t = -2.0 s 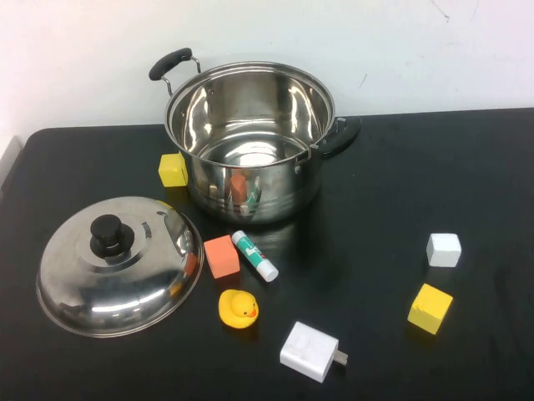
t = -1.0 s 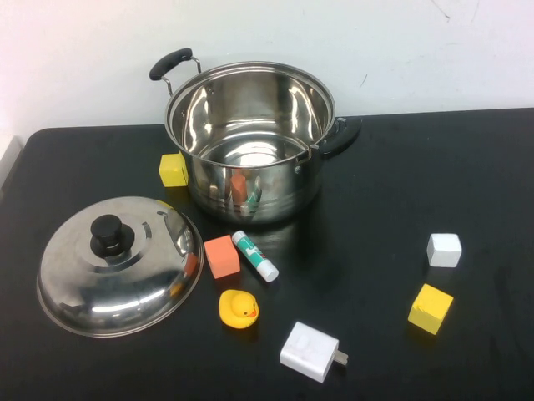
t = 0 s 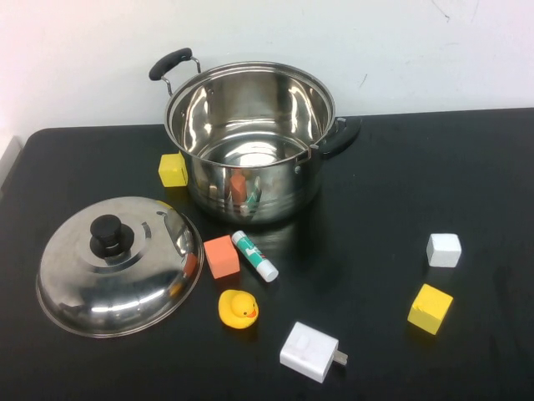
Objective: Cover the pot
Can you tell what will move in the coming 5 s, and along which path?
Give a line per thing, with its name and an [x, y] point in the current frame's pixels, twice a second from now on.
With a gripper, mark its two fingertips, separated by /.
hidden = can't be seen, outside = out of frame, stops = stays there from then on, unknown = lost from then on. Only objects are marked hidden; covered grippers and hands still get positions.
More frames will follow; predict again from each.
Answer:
steel pot lid with black knob: [120, 267] [120, 267] [120, 267] [120, 266] [119, 266] [128, 217] [142, 137] [157, 57] [190, 62] [223, 67] [256, 73]
robot's left gripper: outside outside outside [46, 200]/[96, 201] [79, 216]/[125, 221] [94, 219]/[119, 221] [33, 122]/[67, 125] outside [236, 27]/[261, 32] [259, 49]/[282, 54] [250, 19]/[276, 25]

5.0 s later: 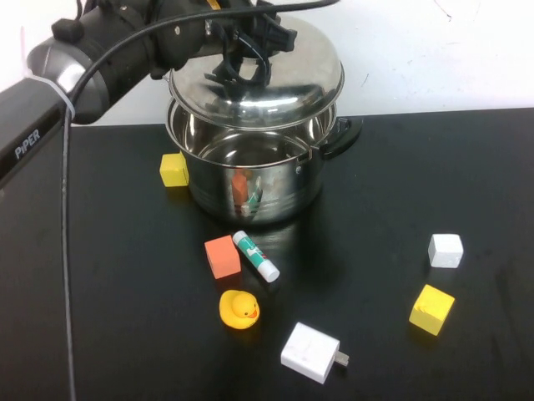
steel pot lid with black knob: [256, 73] [253, 105] [257, 100] [247, 105] [247, 106] [247, 106] [247, 106] [247, 106] [247, 109] stops
robot's left gripper: [250, 19]/[276, 25] [247, 54]/[271, 60] [248, 49]/[272, 55] [237, 59]/[261, 63] [237, 62]/[261, 66] [233, 65]/[265, 70] [230, 60]/[264, 65] [236, 67]/[261, 70] [236, 67]/[261, 70] [237, 70]/[261, 73] [229, 46]/[267, 51]

